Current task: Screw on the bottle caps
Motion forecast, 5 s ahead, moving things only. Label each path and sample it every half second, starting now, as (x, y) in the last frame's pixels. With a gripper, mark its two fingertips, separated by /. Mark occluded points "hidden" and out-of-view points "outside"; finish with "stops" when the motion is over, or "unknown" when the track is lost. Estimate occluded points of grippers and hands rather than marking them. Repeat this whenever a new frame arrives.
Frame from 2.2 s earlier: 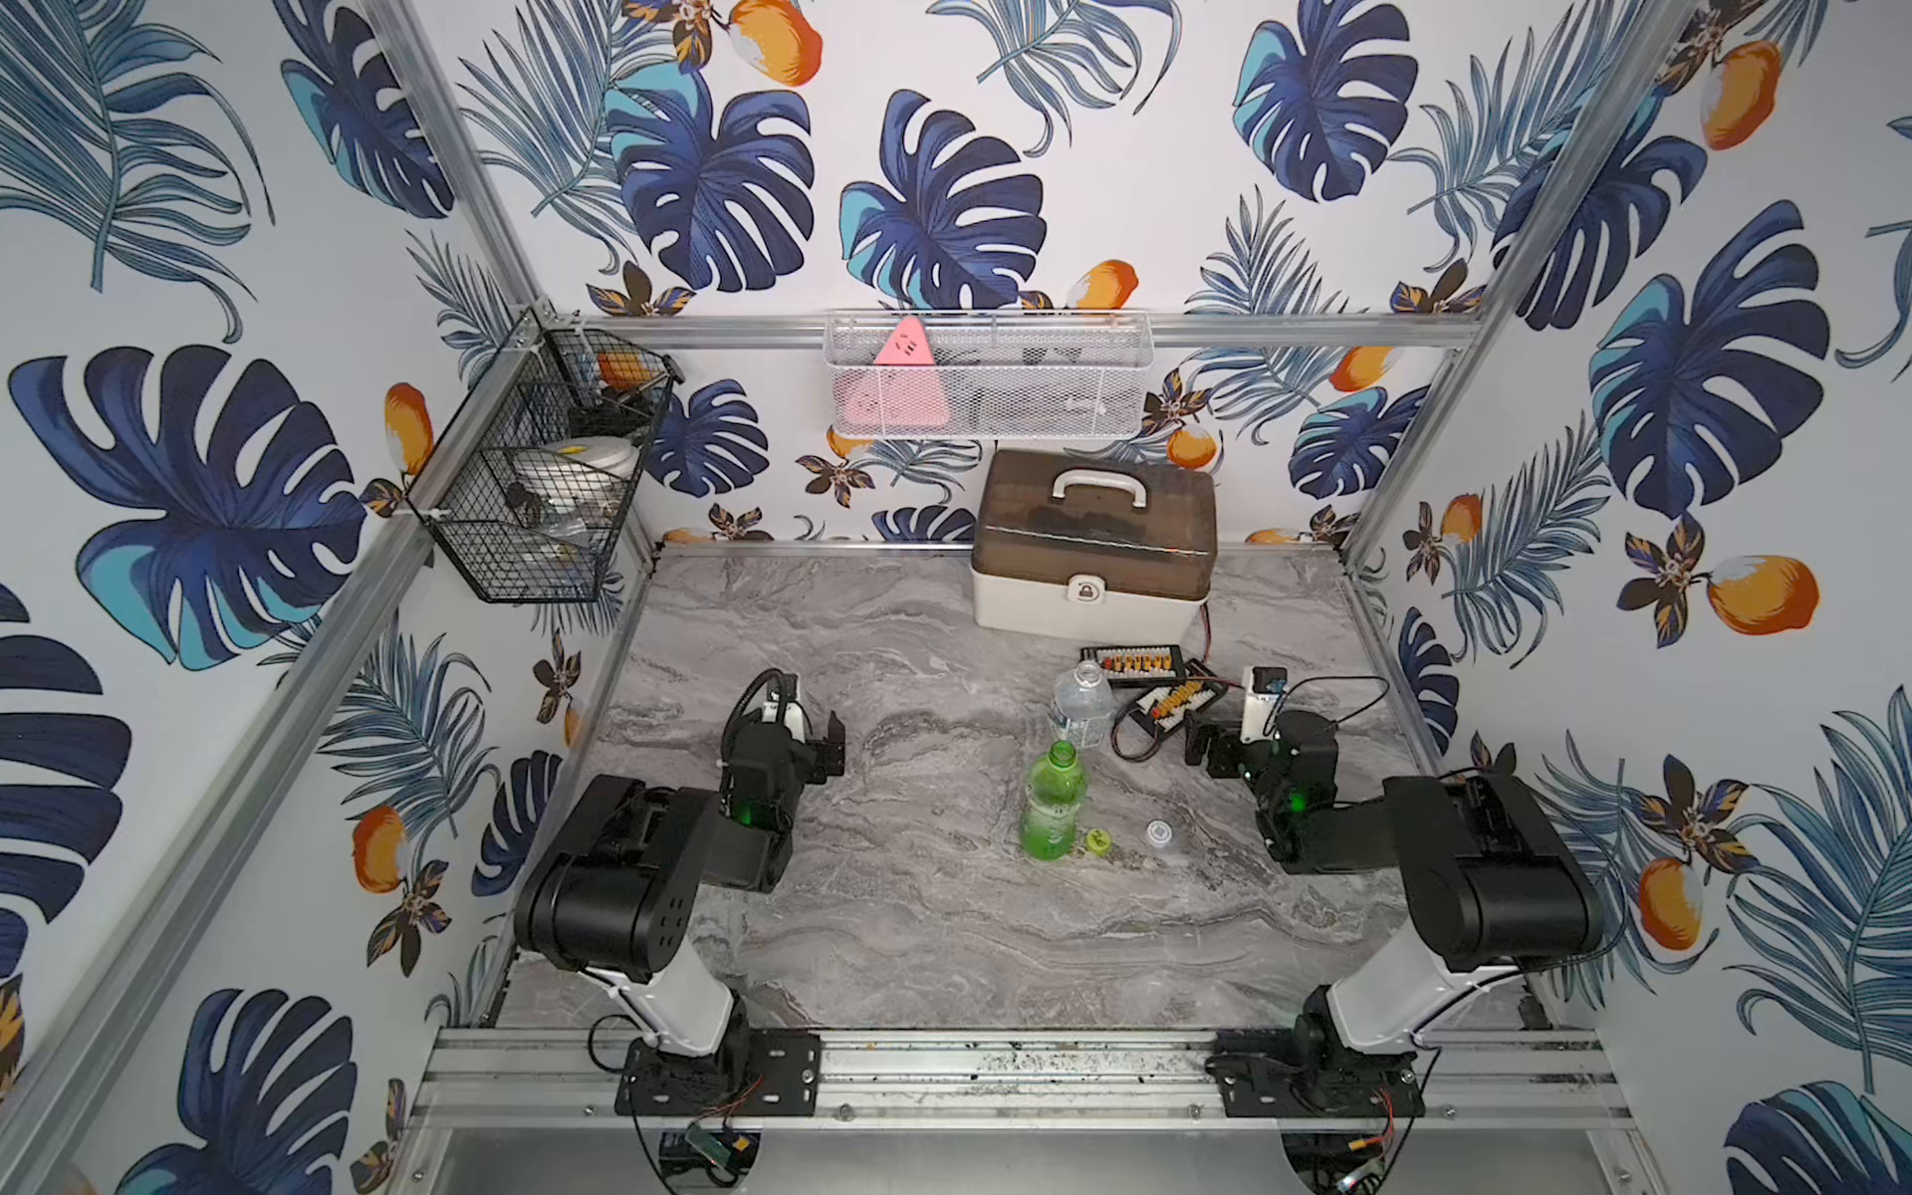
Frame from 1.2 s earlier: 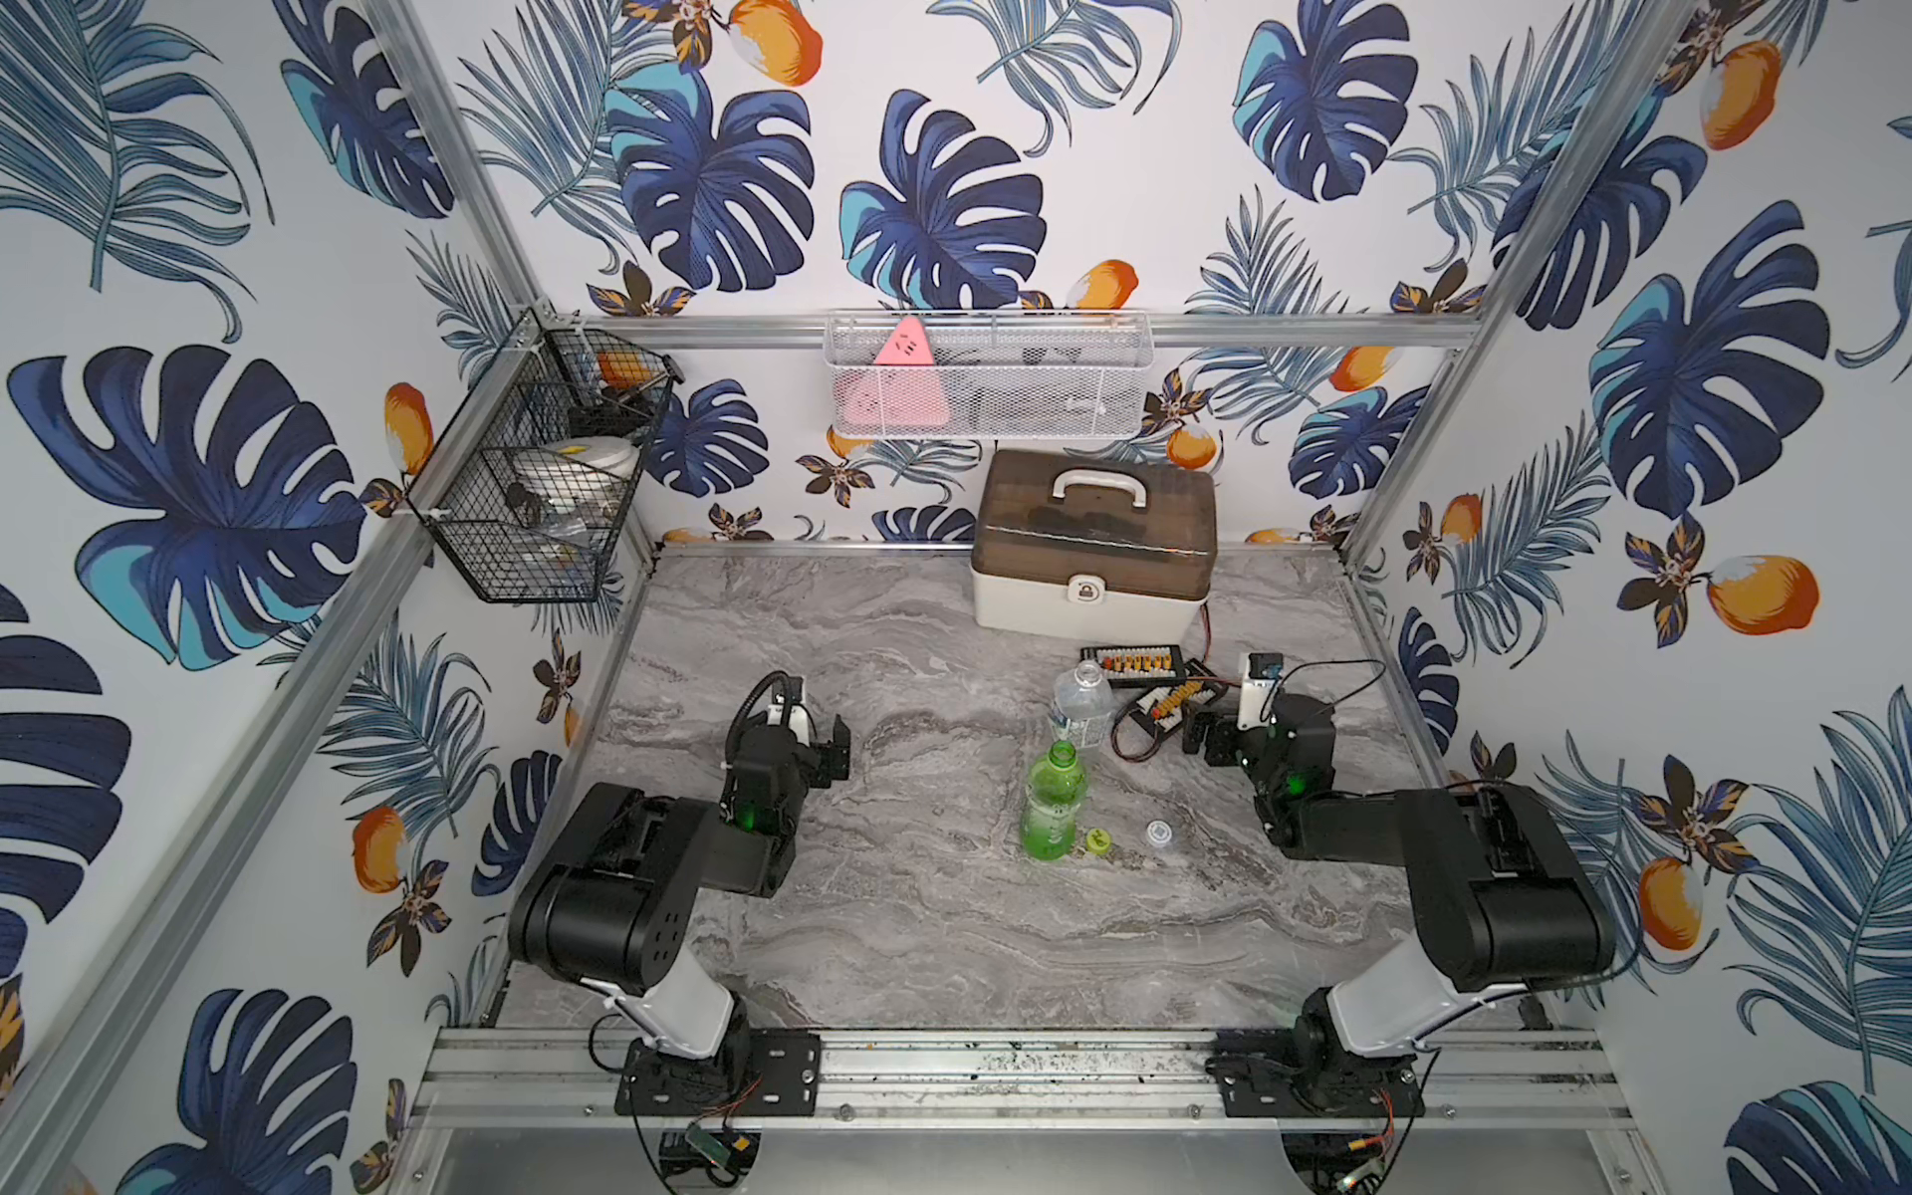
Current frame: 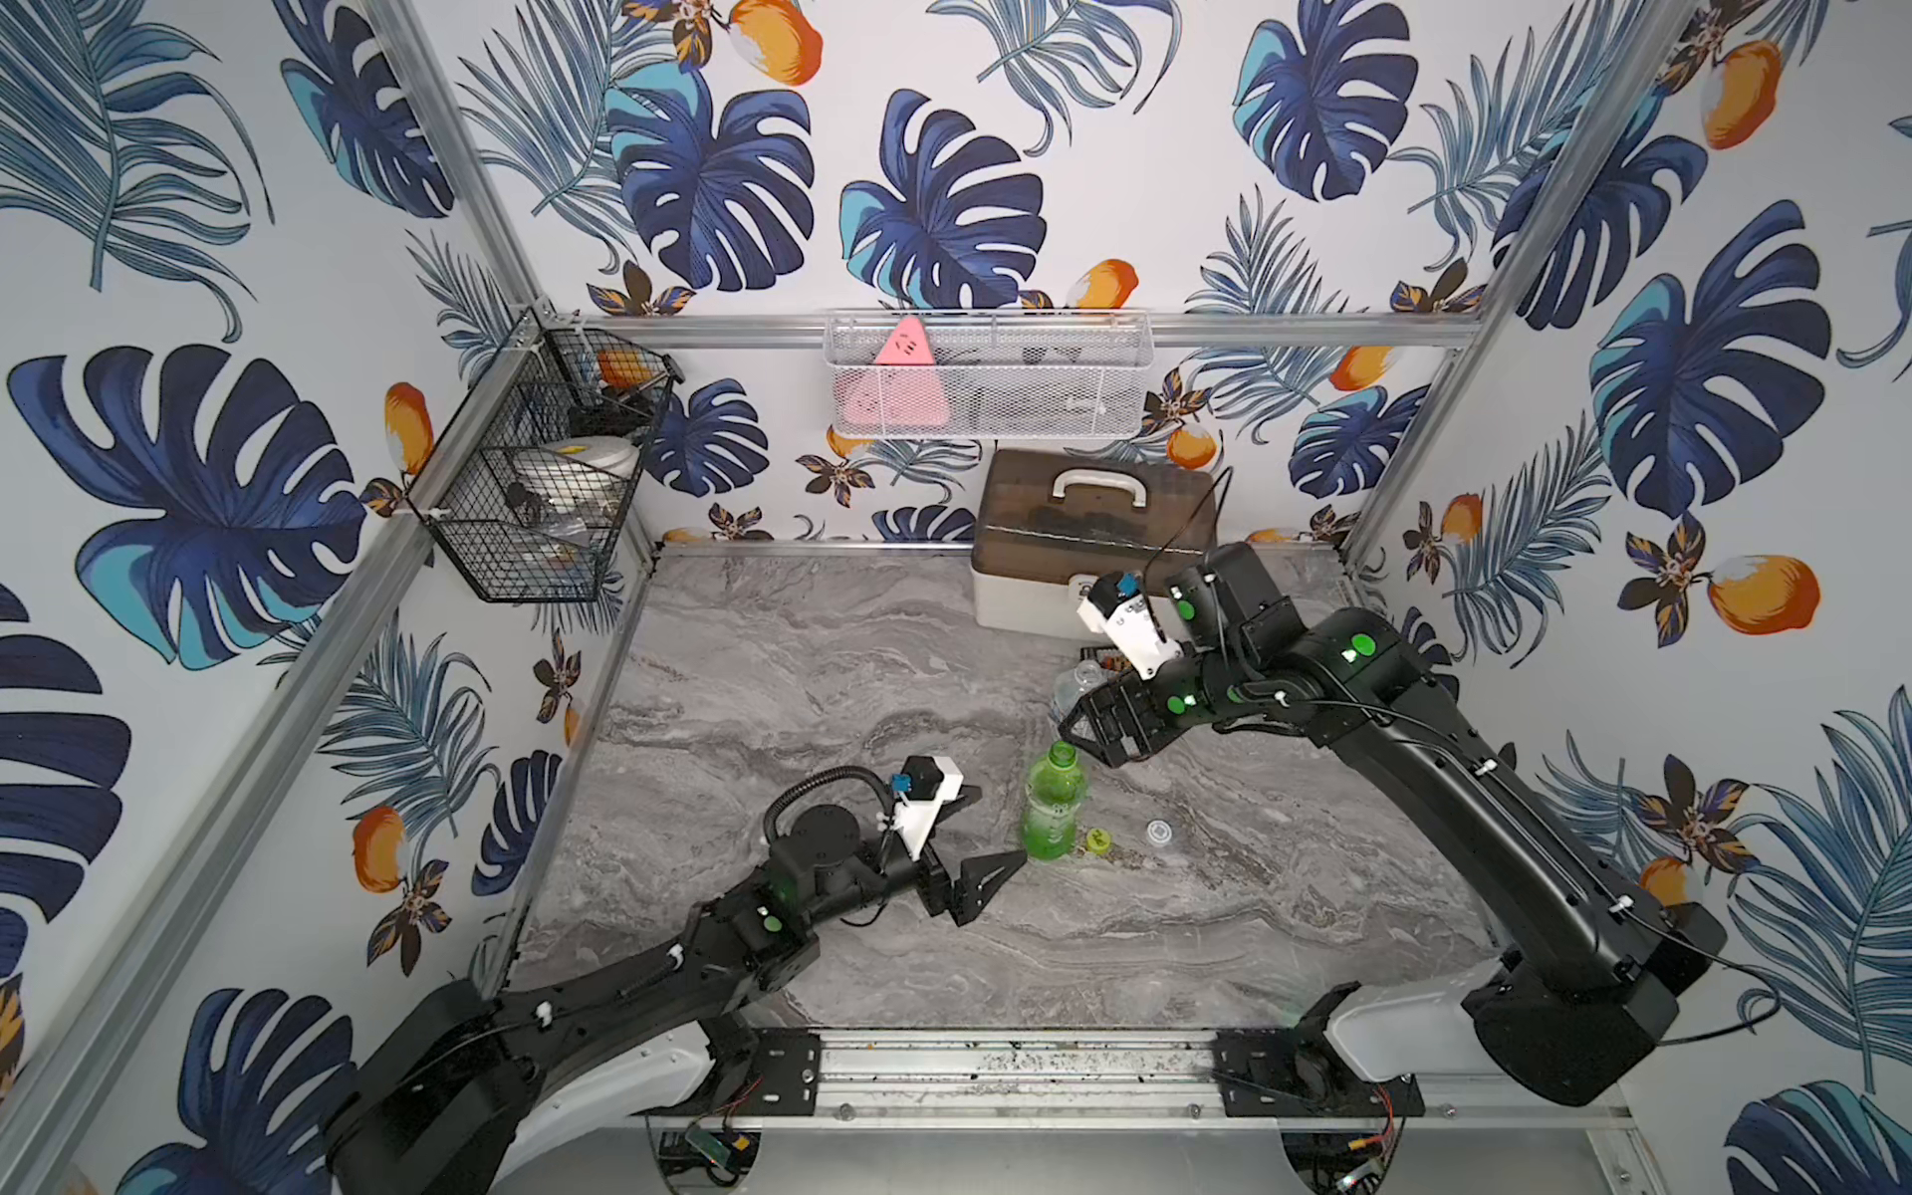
green bottle: (1052, 804) (1052, 804) (1052, 804) (1052, 804) (1052, 804) (1048, 800) (1022, 783) (1004, 773) stops
robot's left gripper: (980, 790)/(1024, 854) (1015, 772)/(1057, 839) (1034, 756)/(1074, 822) (1039, 751)/(1078, 816) (1052, 749)/(1082, 804) (1054, 753)/(1081, 802) (1009, 735)/(1042, 781) (984, 724)/(1020, 766) stops
robot's right gripper: (1065, 729)/(1126, 692) (1054, 765)/(1115, 719) (1042, 760)/(1082, 737) (1057, 751)/(1074, 743) (1052, 753)/(1073, 745) (1040, 752)/(1077, 742) (1081, 789)/(1137, 771) (1079, 849)/(1122, 834) stops

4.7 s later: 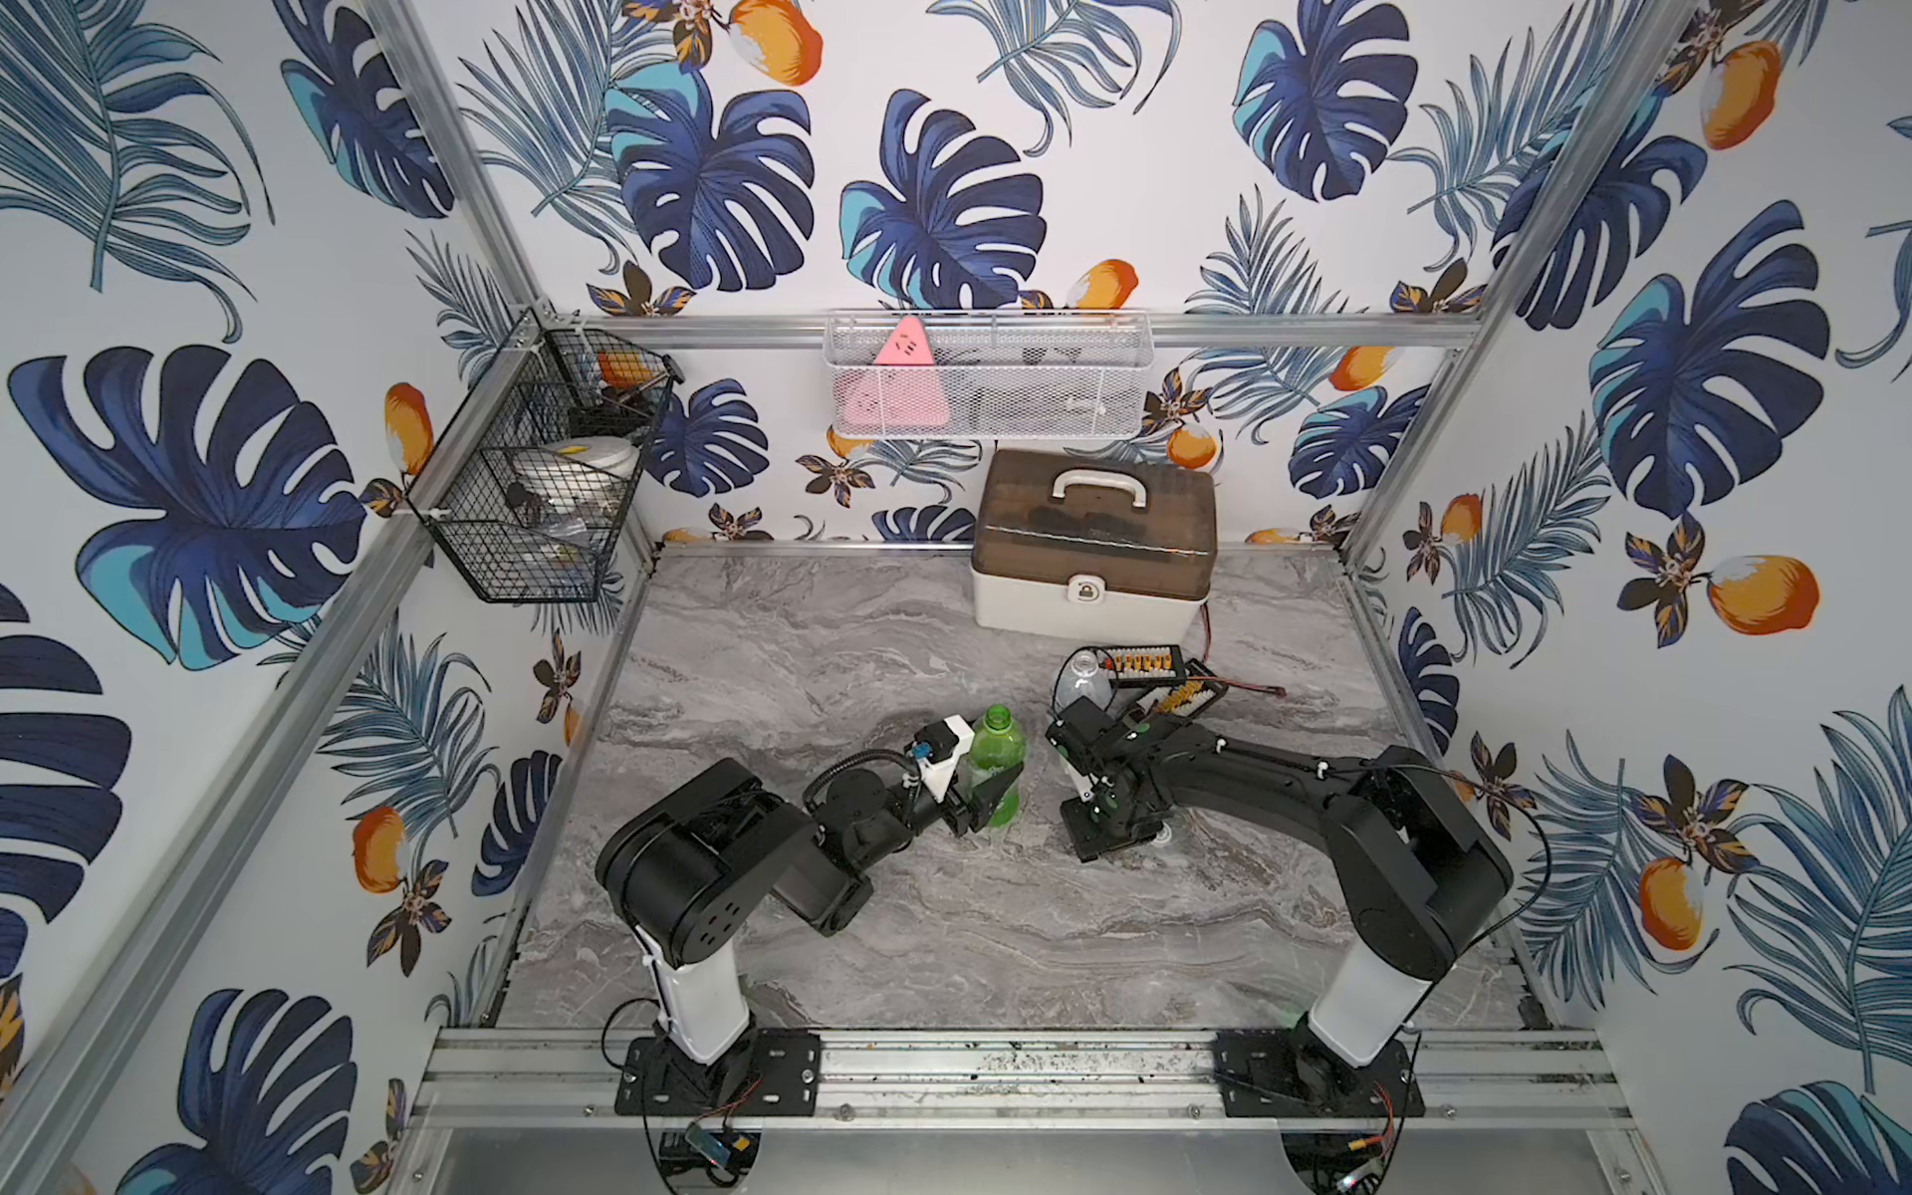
green bottle: (995, 768) (995, 768) (995, 768) (995, 768) (997, 769) (1000, 773) (1001, 774) (1001, 774) (1001, 774) (1016, 795) (1041, 812)
yellow bottle cap: hidden hidden hidden hidden hidden hidden hidden hidden (1108, 911) (1102, 884) (1098, 841)
robot's left gripper: (984, 724)/(1020, 765) (985, 724)/(1021, 765) (985, 724)/(1021, 765) (985, 725)/(1021, 766) (987, 726)/(1022, 768) (989, 731)/(1024, 773) (993, 733)/(1028, 777) (994, 734)/(1028, 778) (994, 734)/(1029, 778) (1010, 751)/(1042, 800) (1039, 780)/(1064, 833)
robot's right gripper: (1079, 851)/(1112, 839) (1077, 856)/(1106, 845) (1070, 872)/(1099, 860) (1066, 856)/(1097, 843) (1067, 856)/(1093, 847) (1081, 887)/(1104, 878) (1086, 912)/(1119, 900) (1088, 913)/(1116, 903) (1088, 908)/(1114, 899) (1084, 882)/(1105, 874) (1115, 790)/(1137, 780)

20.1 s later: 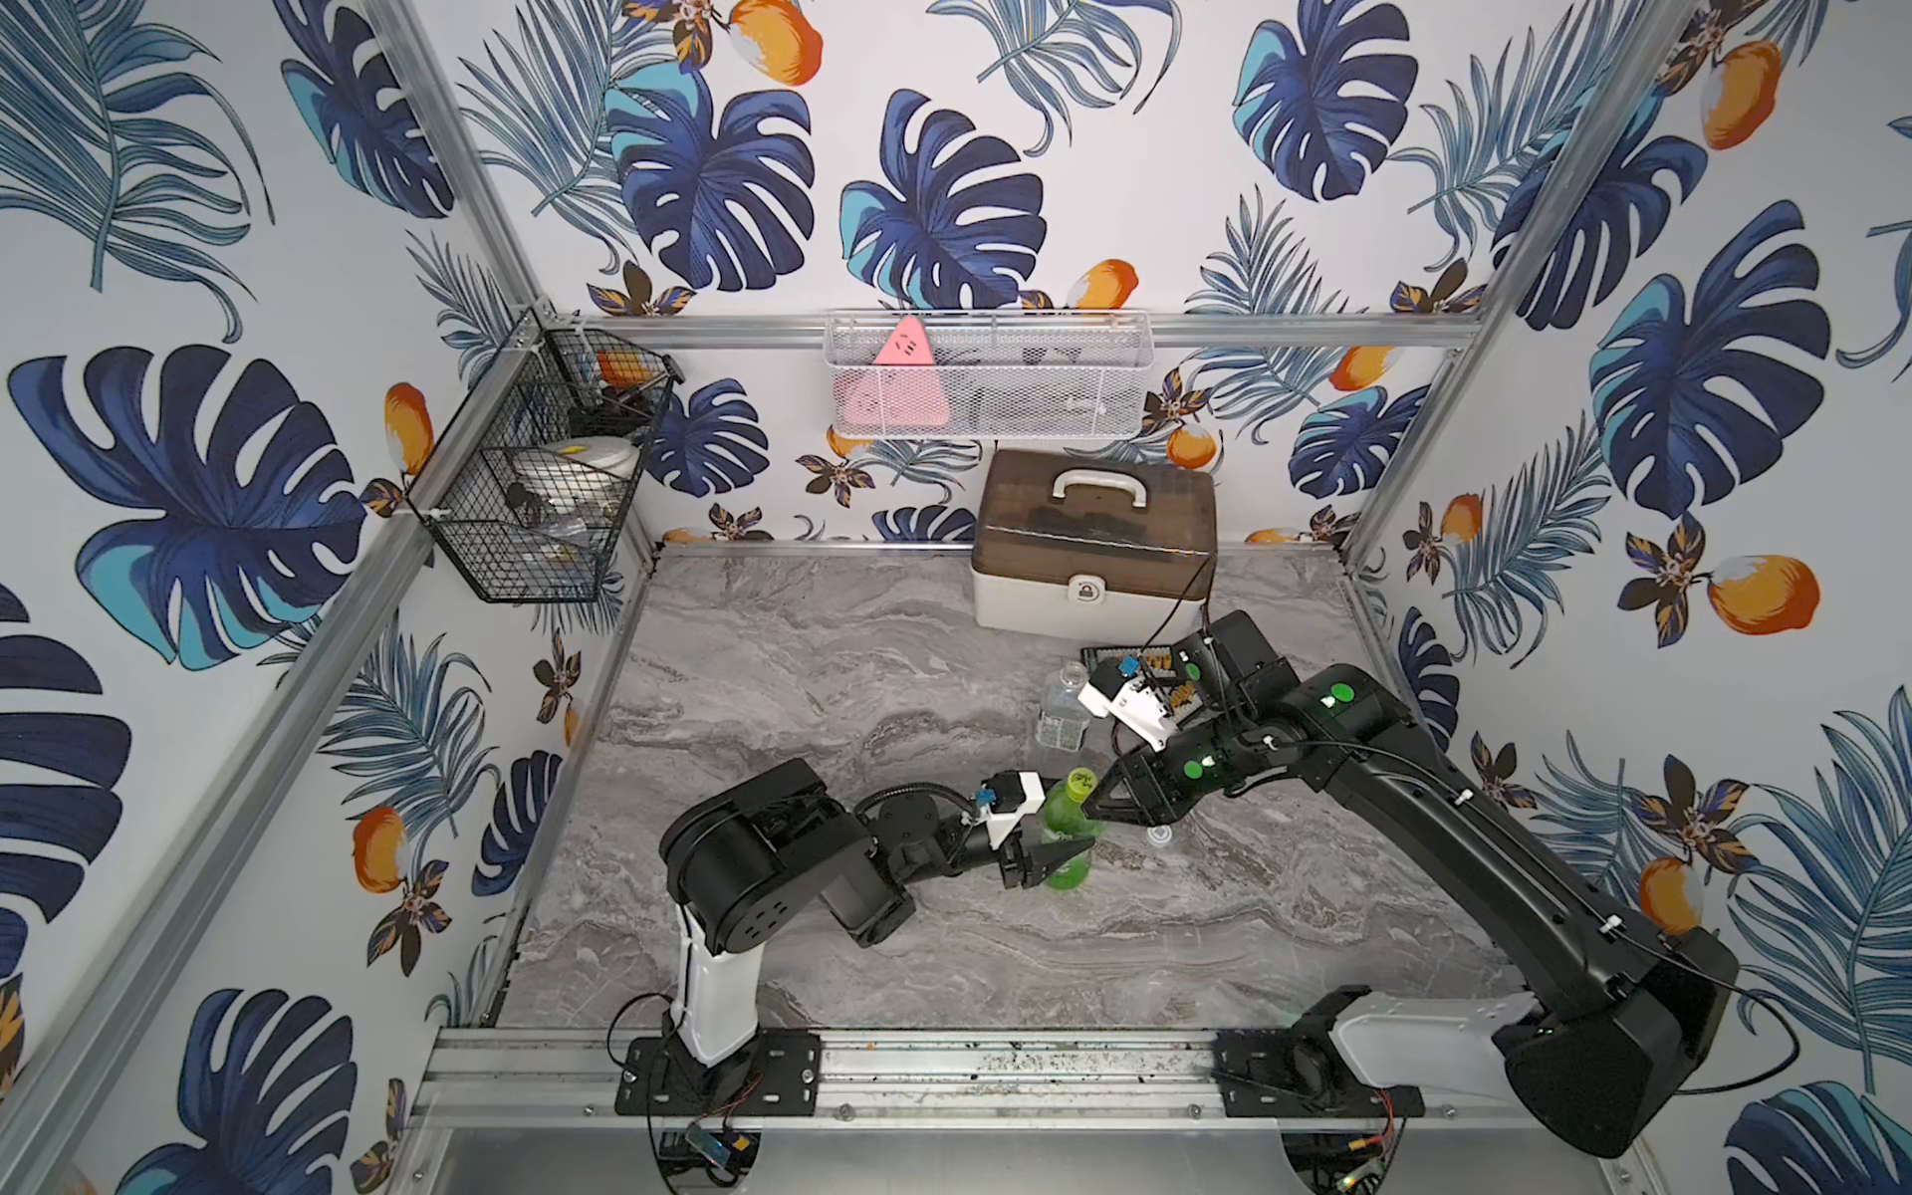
robot's right gripper: (1086, 811)/(1098, 802) (1062, 764)/(1076, 755) (1070, 774)/(1082, 765) (1083, 801)/(1094, 793) (1067, 762)/(1078, 754) (1074, 775)/(1084, 768) (1083, 821)/(1092, 814) (1061, 771)/(1074, 761) (1059, 770)/(1073, 760) (1072, 777)/(1081, 769) (1094, 821)/(1112, 806)

